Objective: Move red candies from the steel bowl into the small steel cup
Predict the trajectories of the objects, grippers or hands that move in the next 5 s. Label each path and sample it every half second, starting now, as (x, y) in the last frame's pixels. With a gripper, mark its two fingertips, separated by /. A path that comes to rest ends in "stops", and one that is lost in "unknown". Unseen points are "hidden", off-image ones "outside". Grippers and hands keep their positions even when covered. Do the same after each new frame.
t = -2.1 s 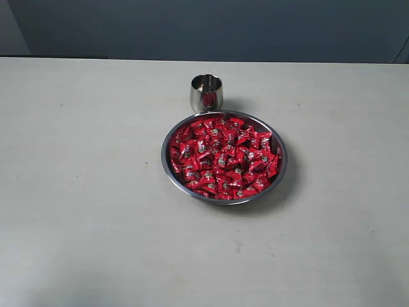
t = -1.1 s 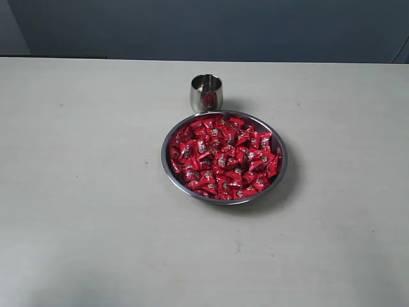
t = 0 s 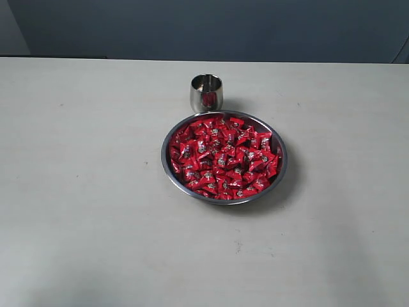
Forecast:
red wrapped candy: (202, 146) (202, 146) (202, 146) (202, 146) (202, 146) (203, 133) (206, 98) (207, 79) (206, 82) (205, 85) (205, 86)
robot's right gripper: outside outside (356, 90)/(370, 87) (219, 127)/(242, 115) (183, 154)/(204, 142) (193, 156)/(200, 152) (193, 133)/(193, 133) (218, 70)/(218, 70) (209, 82)/(211, 81) (206, 79)/(223, 74) (216, 138)/(233, 130)

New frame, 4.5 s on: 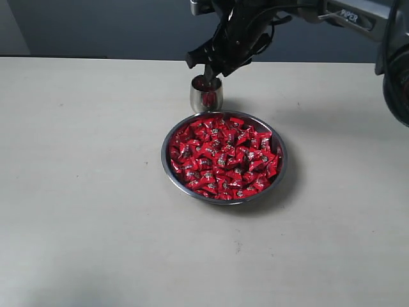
red wrapped candy: (220, 160) (220, 160) (220, 160) hidden hidden (205, 97) (204, 80) (204, 83) (203, 84) (203, 84) hidden
robot's right gripper: (206, 79)/(223, 74) (216, 138)/(233, 130) (210, 159)/(226, 148) (213, 167)/(223, 160) (212, 142)/(219, 137) (194, 82)/(202, 78) (204, 80)/(212, 77) (202, 85)/(213, 82) (206, 68)/(224, 63) (230, 117)/(248, 109) (194, 157)/(209, 144)

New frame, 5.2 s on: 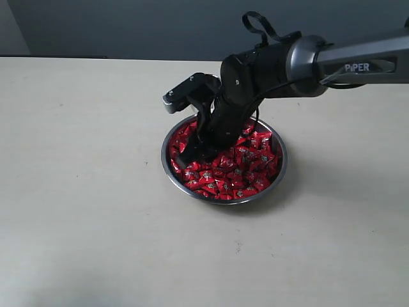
red wrapped candy: hidden hidden hidden hidden (206, 67) (206, 73) (205, 80) (204, 84) (204, 84) (204, 84) hidden
robot's right gripper: (195, 162)/(211, 149) (202, 157)/(219, 142) (201, 158)/(213, 149) (207, 138)/(207, 138) (204, 74)/(204, 74) (205, 79)/(205, 79) (205, 69)/(214, 66) (235, 145)/(246, 139) (217, 169)/(233, 158) (231, 167)/(234, 165) (228, 142)/(229, 141)

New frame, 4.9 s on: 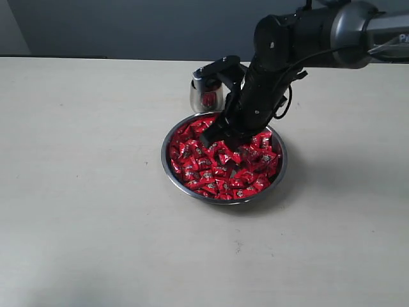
red wrapped candy: (225, 155) (220, 159) (221, 162) (221, 161) (221, 162) (217, 127) (211, 91) hidden (207, 84) stops
robot's right gripper: (229, 147)/(230, 147) (226, 146)/(227, 146) (222, 166)/(231, 161) (222, 158)/(225, 156) (219, 166)/(227, 161) (219, 127)/(220, 127) (209, 76)/(210, 75) (212, 87)/(216, 85) (208, 70)/(221, 66) (207, 121)/(220, 115) (204, 144)/(217, 137)

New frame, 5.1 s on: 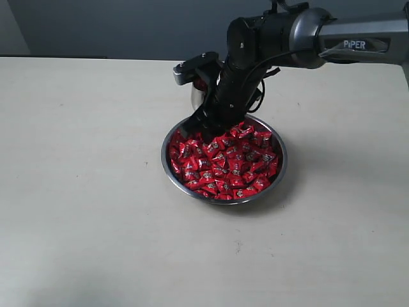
robot's right gripper: (203, 142)/(216, 135) (203, 146)/(215, 139) (208, 149)/(219, 142) (214, 148)/(214, 148) (214, 146)/(219, 142) (211, 147)/(223, 139) (204, 148)/(215, 142) (214, 148)/(215, 148) (209, 125)/(217, 121) (205, 154)/(221, 146) (213, 151)/(213, 151)

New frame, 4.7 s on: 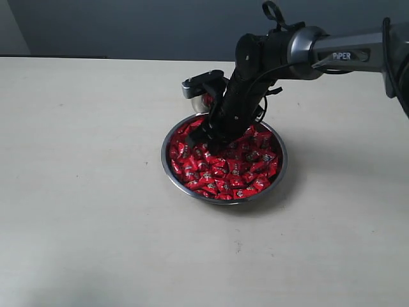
red wrapped candy: (212, 155) (214, 152) (214, 152) (216, 153) hidden hidden (199, 75) (204, 77) (207, 83) (206, 86) hidden
robot's right gripper: (210, 153)/(216, 150) (212, 139)/(212, 139) (204, 157)/(227, 144) (204, 153)/(223, 143) (212, 160)/(224, 153) (210, 145)/(219, 141) (192, 90)/(202, 85) (205, 79)/(214, 76) (202, 76)/(218, 71) (213, 120)/(229, 114) (206, 137)/(220, 127)

